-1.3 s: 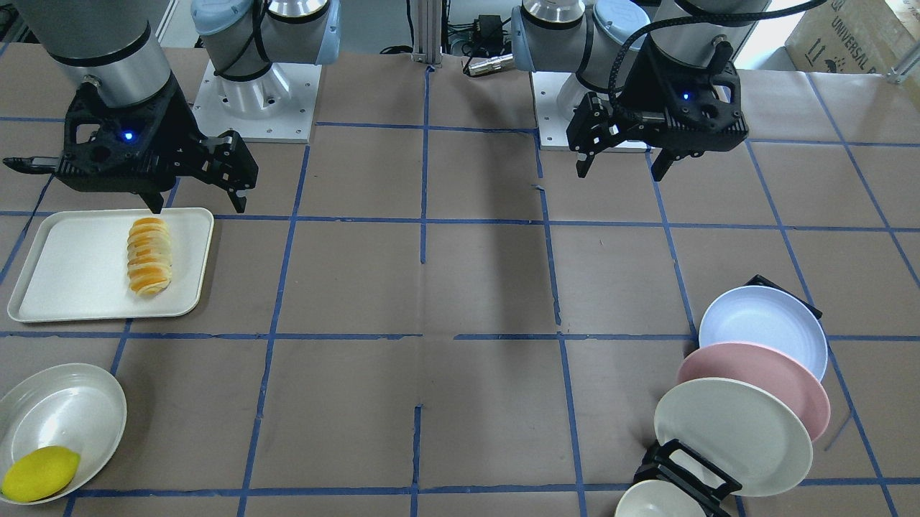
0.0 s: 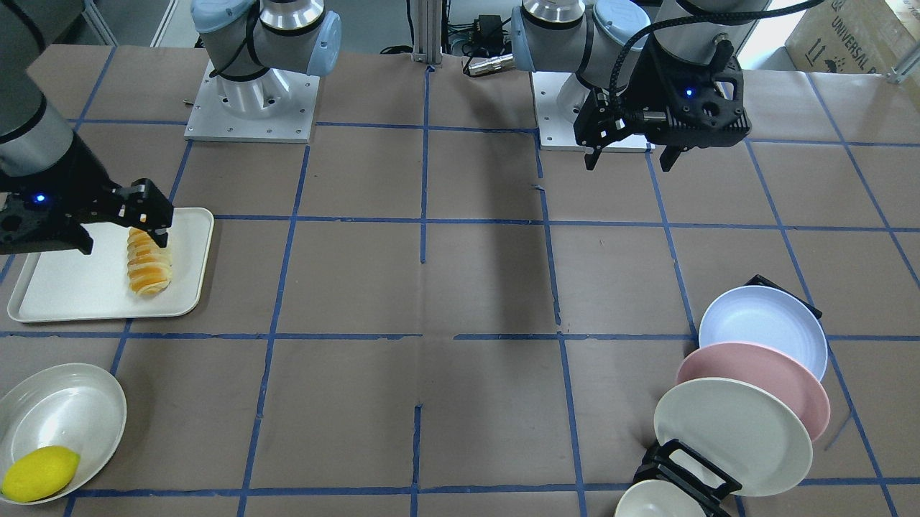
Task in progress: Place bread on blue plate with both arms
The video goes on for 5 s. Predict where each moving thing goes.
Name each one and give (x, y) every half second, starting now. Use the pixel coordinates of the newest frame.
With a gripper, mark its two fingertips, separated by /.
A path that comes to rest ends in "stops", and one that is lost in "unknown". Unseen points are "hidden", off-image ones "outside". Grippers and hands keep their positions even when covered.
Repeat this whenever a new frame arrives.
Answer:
striped bread loaf: (148, 256) (148, 256) (148, 256) (148, 256) (148, 256) (150, 256) (122, 237) (76, 207) (106, 176) (176, 144) (208, 138)
light blue plate: (763, 339) (763, 339) (763, 339) (763, 339) (763, 339) (763, 339) (763, 339) (763, 339) (769, 330) (778, 316) (733, 280)
robot's left gripper: (660, 168)/(592, 166) (713, 174)/(643, 169) (800, 181)/(734, 175) (855, 224)/(797, 216) (895, 296)/(844, 285) (868, 345)/(828, 334) (838, 357)/(804, 347) (818, 355)/(803, 350) (821, 345)/(818, 344) (835, 320)/(833, 320) (823, 263)/(821, 263)
robot's right gripper: (167, 242)/(96, 248) (151, 257)/(93, 266) (170, 262)/(119, 274) (168, 267)/(118, 279) (168, 268)/(124, 278) (154, 273)/(144, 275) (131, 267)/(126, 268) (63, 233)/(56, 234) (103, 184)/(95, 184) (195, 157)/(187, 156) (210, 164)/(202, 164)

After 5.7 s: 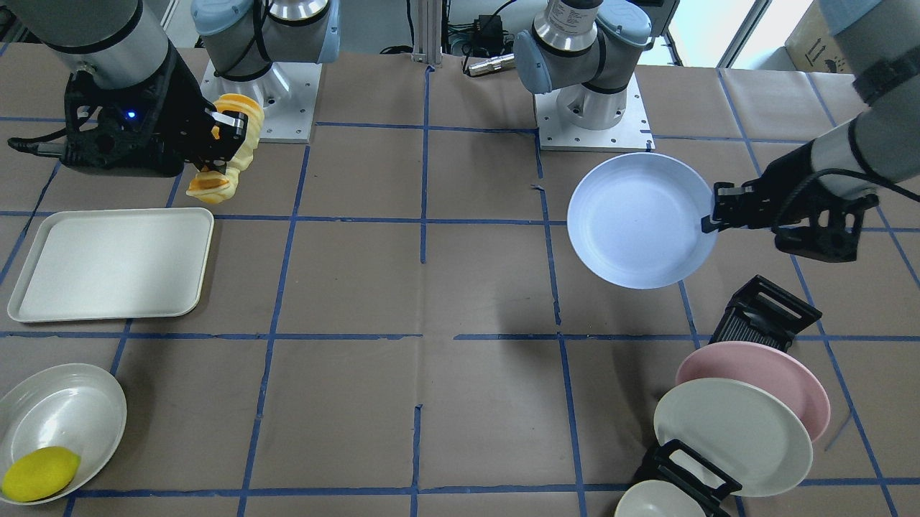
striped bread loaf: (227, 148) (233, 166) (245, 187) (269, 218) (294, 249) (321, 278) (357, 299) (380, 315) (390, 329) (401, 342) (407, 350)
light blue plate: (641, 220) (548, 254) (476, 284) (455, 305) (433, 326) (415, 343) stops
robot's left gripper: (707, 228)/(704, 228) (604, 256)/(601, 255) (522, 307)/(519, 305) (476, 335)/(473, 334) (476, 357)/(464, 353) (565, 344)/(513, 332) (658, 248)/(594, 244) (683, 188)/(613, 184) (678, 172)/(608, 168) stops
robot's right gripper: (223, 173)/(216, 173) (226, 181)/(219, 181) (236, 215)/(229, 215) (275, 265)/(269, 265) (302, 286)/(296, 287) (320, 304)/(315, 304) (368, 329)/(362, 329) (389, 337)/(383, 337) (411, 348)/(406, 348) (426, 353)/(402, 354) (436, 348)/(380, 352)

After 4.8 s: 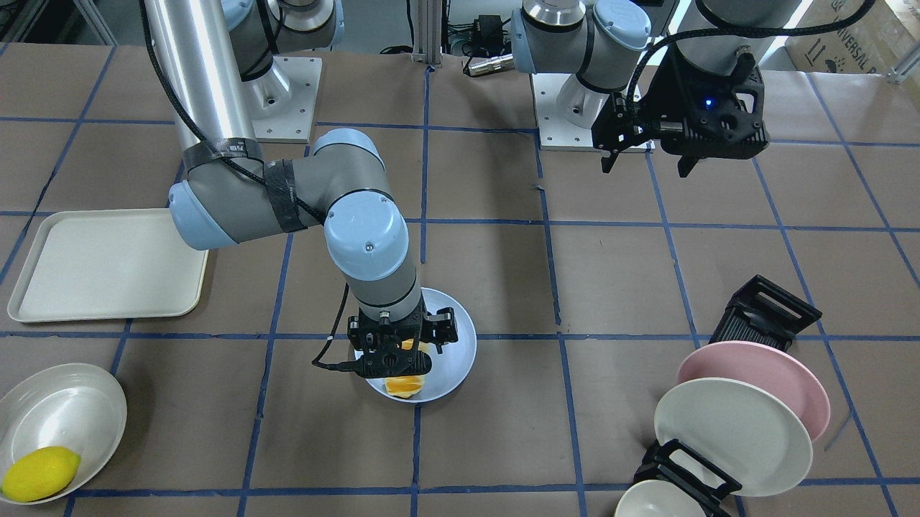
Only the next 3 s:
robot's right gripper: (436, 349)/(388, 353) (401, 361)/(337, 367) (306, 337)/(228, 341) (240, 261)/(151, 269) (234, 172)/(153, 176) (235, 144)/(157, 147) (236, 140)/(158, 143)

